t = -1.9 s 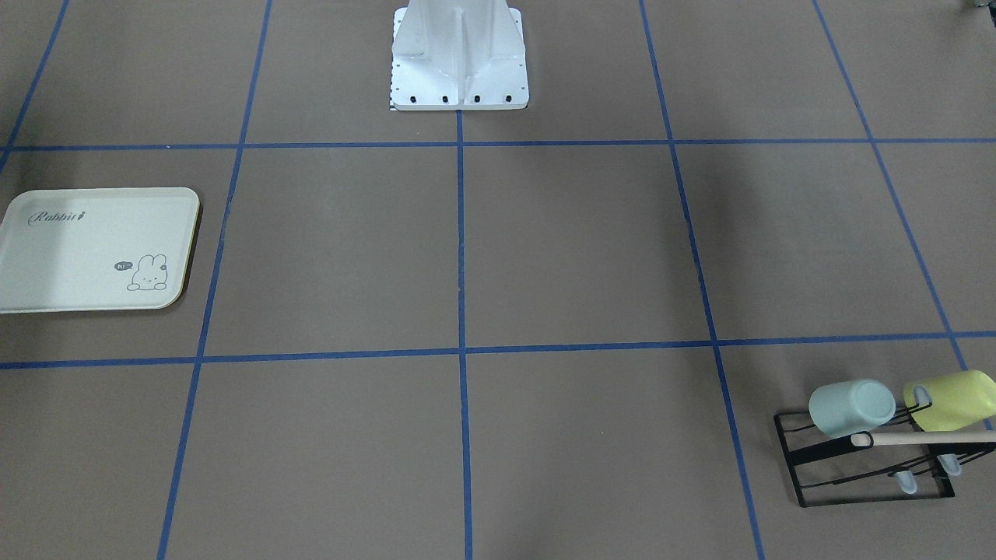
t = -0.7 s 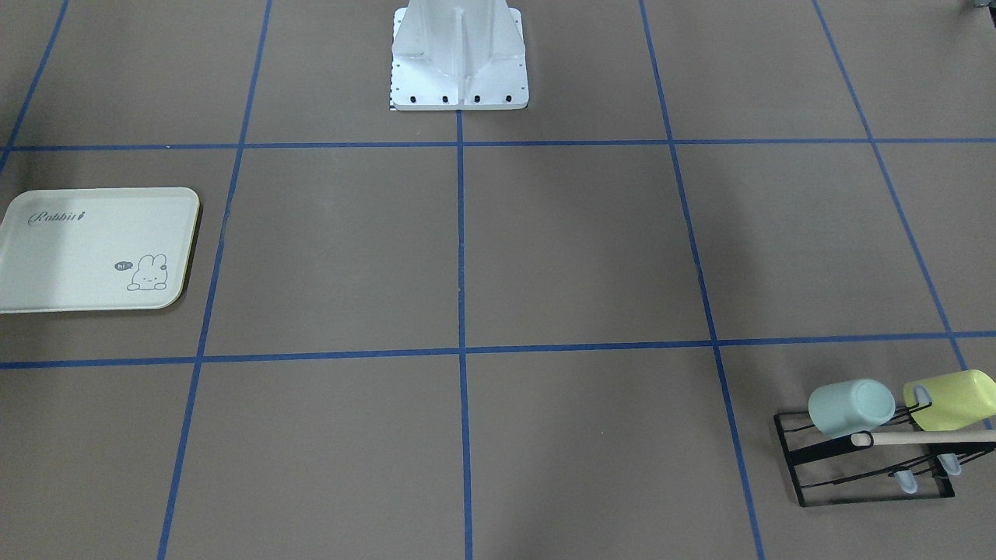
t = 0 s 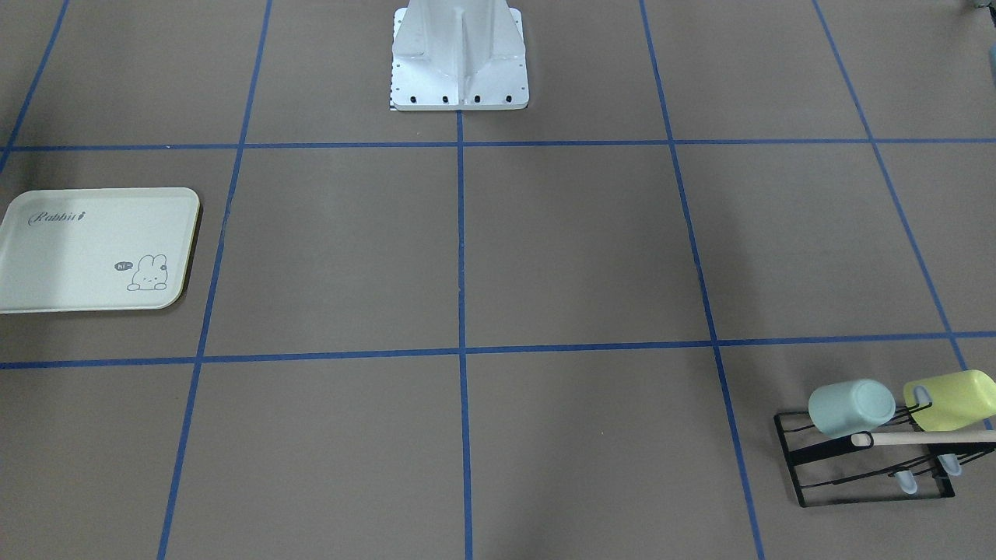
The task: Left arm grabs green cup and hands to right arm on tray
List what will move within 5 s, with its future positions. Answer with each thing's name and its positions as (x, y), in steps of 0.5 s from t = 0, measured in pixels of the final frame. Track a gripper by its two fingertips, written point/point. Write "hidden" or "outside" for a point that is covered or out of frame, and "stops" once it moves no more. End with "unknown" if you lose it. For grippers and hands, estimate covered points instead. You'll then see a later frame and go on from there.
robot's left gripper: outside outside/(942, 340) (944, 359)/(880, 371) (919, 378)/(856, 390) (900, 384)/(836, 396) (892, 388)/(830, 399) (891, 397)/(829, 408) (890, 400)/(828, 411) (887, 403)/(828, 413) (884, 406)/(829, 415) (894, 414)/(847, 422)
robot's right gripper: outside outside outside outside outside outside outside outside (5, 412)/outside (15, 409)/outside (17, 409)/outside

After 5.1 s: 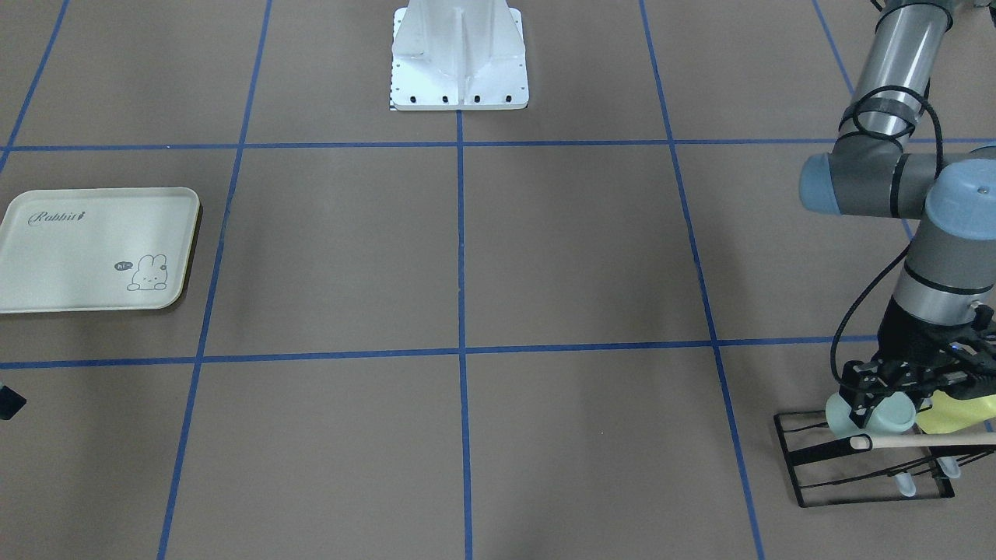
mint green cup: (870, 414) (877, 408) (884, 403) (892, 398) (917, 400) (936, 395) (927, 370) (826, 313) (725, 256) (623, 199) (521, 142)
robot's left gripper: (902, 416)/(857, 424) (932, 422)/(884, 430) (916, 411)/(869, 417) (929, 398)/(881, 403) (967, 397)/(917, 404) (977, 397)/(927, 404) (987, 366)/(933, 373) (967, 302)/(919, 312) (783, 254)/(755, 256) (632, 198)/(617, 197) (538, 142)/(524, 143)
robot's right gripper: (17, 408)/outside (34, 392)/outside (60, 361)/(15, 372) (91, 310)/(46, 336) (97, 285)/(52, 320) (96, 268)/(55, 310) (155, 258)/(124, 299) (174, 227)/(160, 270) (193, 188)/(200, 235) (245, 146)/(263, 197) (298, 129)/(316, 180)

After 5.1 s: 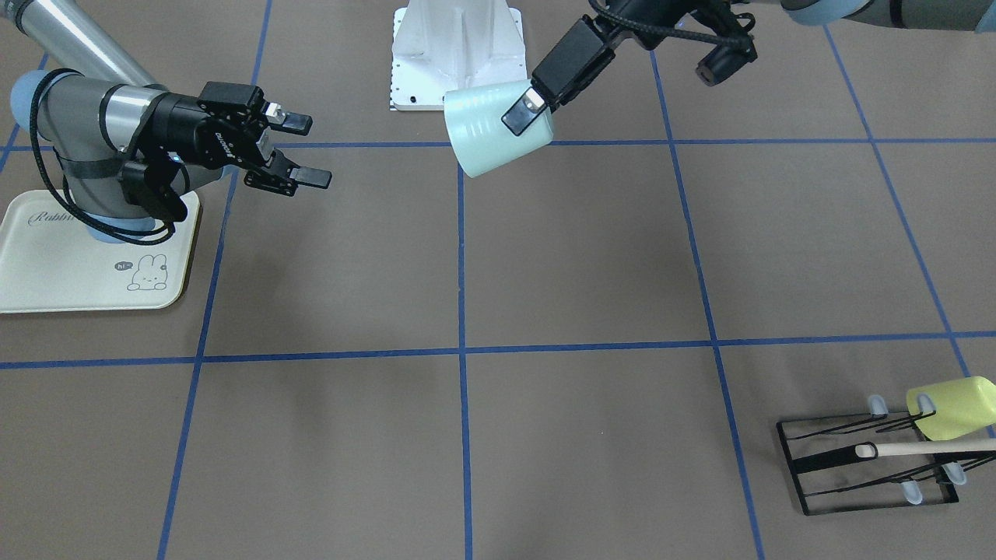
mint green cup: (496, 128) (471, 115) (445, 102) (421, 91) (417, 102) (412, 112) (406, 112) (399, 108) (393, 104) stops
robot's left gripper: (522, 131)/(507, 132) (487, 102)/(469, 108) (470, 92)/(452, 102) (448, 92)/(429, 103) (441, 99)/(422, 112) (436, 114)/(420, 132) (431, 114)/(417, 133) (424, 109)/(409, 128) (418, 104)/(401, 122) stops
robot's right gripper: (310, 128)/(328, 179) (338, 117)/(355, 170) (357, 106)/(372, 159) (361, 109)/(376, 159) (363, 111)/(377, 160) (363, 110)/(377, 160) (364, 112)/(377, 161) (364, 116)/(377, 164) (366, 117)/(379, 164) (372, 120)/(383, 162) (380, 119)/(389, 155)

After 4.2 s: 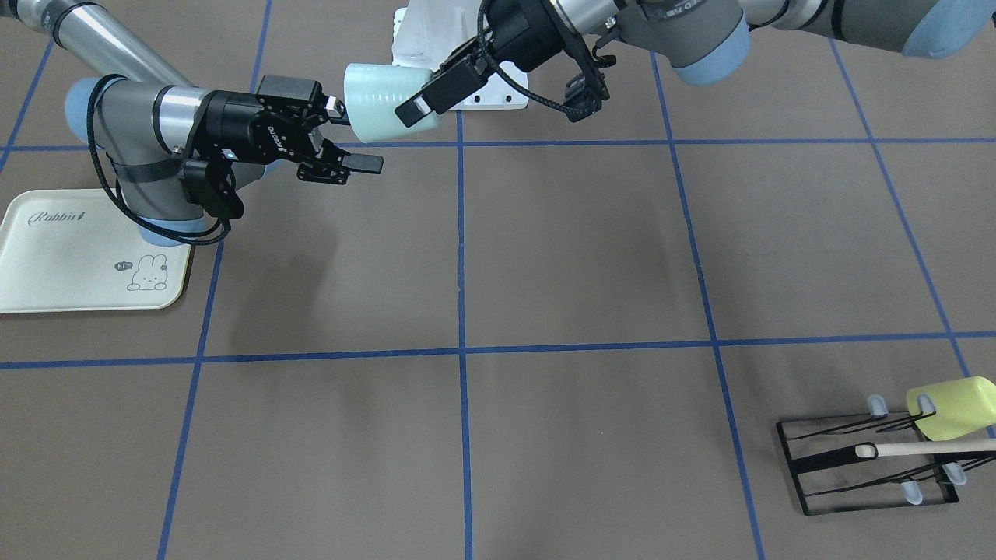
mint green cup: (389, 103) (388, 103) (387, 103) (386, 103) (391, 103) (396, 103) (400, 104) (396, 110) (383, 133) (329, 196) (266, 267)
robot's left gripper: (416, 102)/(400, 120) (415, 102)/(399, 120) (414, 101)/(398, 119) (413, 100)/(397, 118) (413, 100)/(397, 118) (415, 103)/(399, 121) (422, 101)/(401, 125) (425, 102)/(402, 127) (426, 104)/(403, 128) (429, 107)/(404, 128) (454, 140)/(418, 143)
robot's right gripper: (368, 118)/(380, 165) (376, 120)/(387, 158) (381, 120)/(390, 154) (383, 119)/(392, 152) (386, 122)/(393, 150) (388, 127)/(393, 147) (391, 134)/(393, 140) (390, 138)/(390, 141) (374, 157)/(375, 159) (321, 220)/(321, 222) (274, 303)/(273, 305)

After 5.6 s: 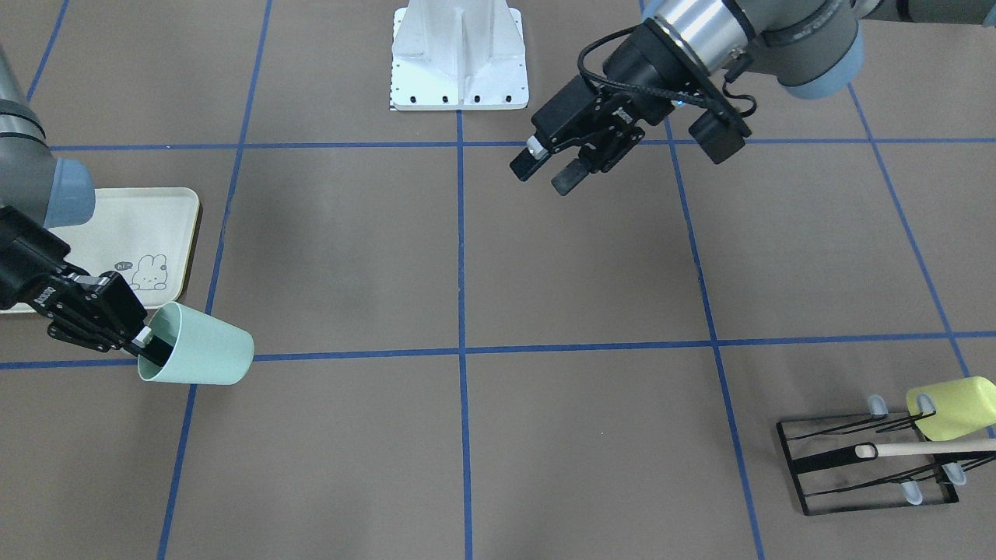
mint green cup: (196, 347) (136, 309) (77, 271) (44, 249) (33, 238) (49, 241) (66, 243) (79, 244) stops
robot's left gripper: (554, 193)/(515, 178) (715, 259)/(663, 239) (899, 284)/(829, 269) outside/(921, 246) outside/(963, 218) outside/(966, 212) outside/(964, 212) outside/(962, 215) outside/(962, 216) outside/(962, 217) outside/(963, 205)
robot's right gripper: (171, 357)/(169, 358) (108, 341)/(105, 342) (41, 285)/(36, 285) (5, 252)/(1, 252) outside (9, 252)/(6, 252) (41, 250)/(38, 250) (49, 257)/(45, 258) (64, 245)/(35, 252) (49, 227)/outside outside

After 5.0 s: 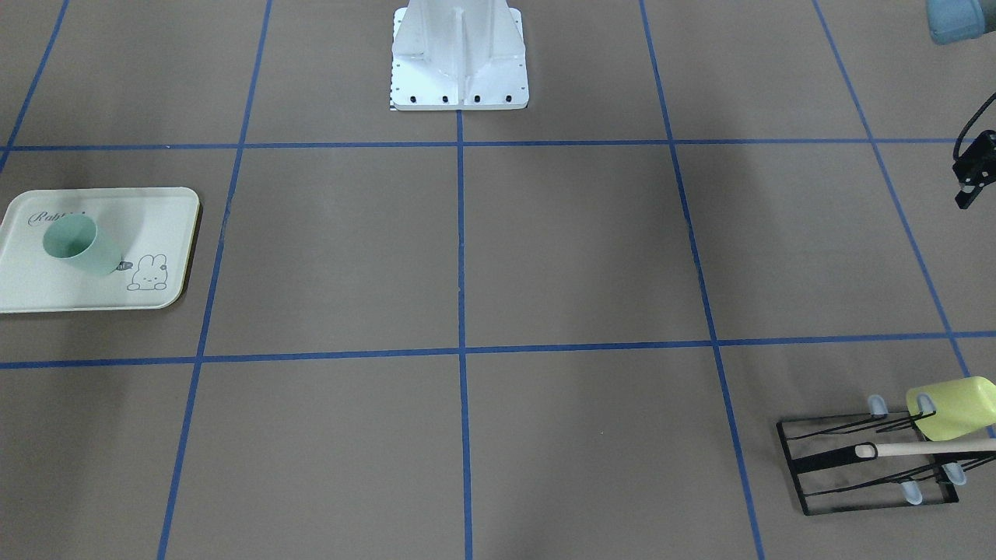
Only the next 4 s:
robot's left gripper: outside/(963, 206) outside/(985, 185) outside outside outside stops

